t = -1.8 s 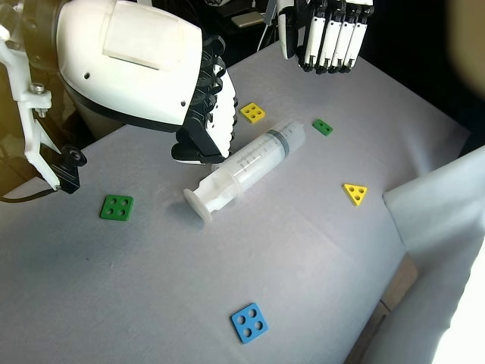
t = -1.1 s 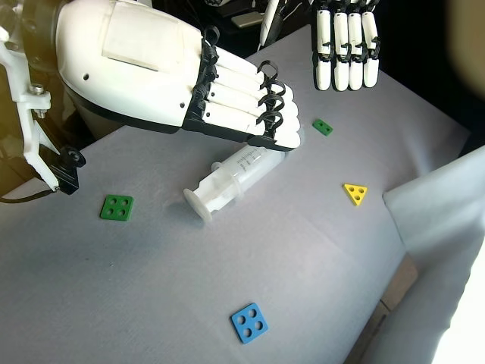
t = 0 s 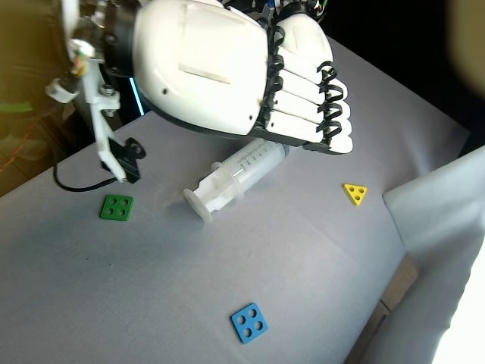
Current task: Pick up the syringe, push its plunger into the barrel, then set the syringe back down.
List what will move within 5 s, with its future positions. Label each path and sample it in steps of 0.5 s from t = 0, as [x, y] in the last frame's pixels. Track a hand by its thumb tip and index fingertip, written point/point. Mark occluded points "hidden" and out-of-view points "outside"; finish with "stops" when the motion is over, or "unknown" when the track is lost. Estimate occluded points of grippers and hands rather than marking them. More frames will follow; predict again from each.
large clear plastic syringe: [249, 167] [249, 167] [249, 167] [249, 167] [249, 167] [246, 163] [250, 156] [263, 150] [278, 144] [293, 138] [293, 139]
left robot hand: [292, 57]/[345, 93] [277, 80]/[330, 130] [266, 100]/[319, 163] [274, 104]/[321, 177] [285, 108]/[327, 189] [286, 126]/[321, 212] [289, 129]/[322, 218] [283, 124]/[309, 211] [274, 119]/[293, 202] [265, 113]/[277, 193] [249, 108]/[262, 189]
right robot hand: [258, 64]/[292, 106] [243, 94]/[280, 141] [230, 120]/[270, 171] [228, 132]/[266, 183] [234, 139]/[261, 186] [242, 140]/[263, 182] [249, 134]/[267, 176] [259, 129]/[279, 171] [271, 125]/[294, 168] [282, 121]/[309, 164] [283, 120]/[310, 164]

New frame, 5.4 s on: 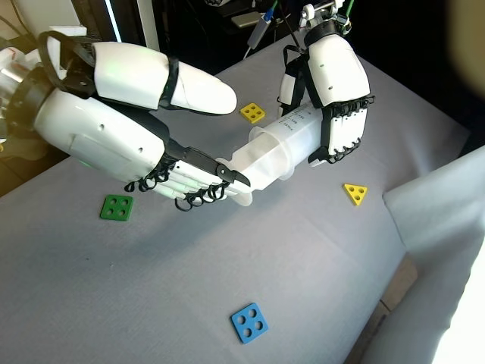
large clear plastic syringe: [293, 140] [314, 136] [327, 128] [330, 125] [312, 128] [292, 132] [278, 136] [263, 141] [255, 144] [254, 148] [251, 160]
left robot hand: [236, 103]/[250, 186] [275, 80]/[286, 165] [299, 55]/[309, 139] [308, 50]/[318, 137] [270, 58]/[295, 157] [231, 79]/[275, 171] [224, 79]/[270, 142] [216, 78]/[264, 114] [212, 77]/[261, 97] stops
right robot hand: [283, 120]/[311, 164] [300, 120]/[332, 158] [305, 118]/[333, 156] [305, 115]/[335, 155] [292, 115]/[318, 159] [277, 118]/[299, 162] [263, 121]/[282, 164] [248, 125]/[266, 166] [237, 128]/[256, 172] [228, 131]/[261, 184] [209, 137]/[269, 192]

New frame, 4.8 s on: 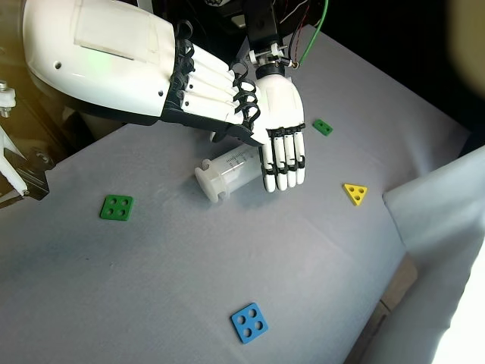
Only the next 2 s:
left robot hand: [212, 77]/[261, 97] [212, 77]/[260, 96] [214, 74]/[261, 94] [196, 99]/[212, 110] [186, 108]/[191, 121]
right robot hand: [214, 139]/[270, 191] [203, 134]/[267, 193] [226, 87]/[263, 171] [230, 45]/[249, 68] [239, 27]/[256, 47]

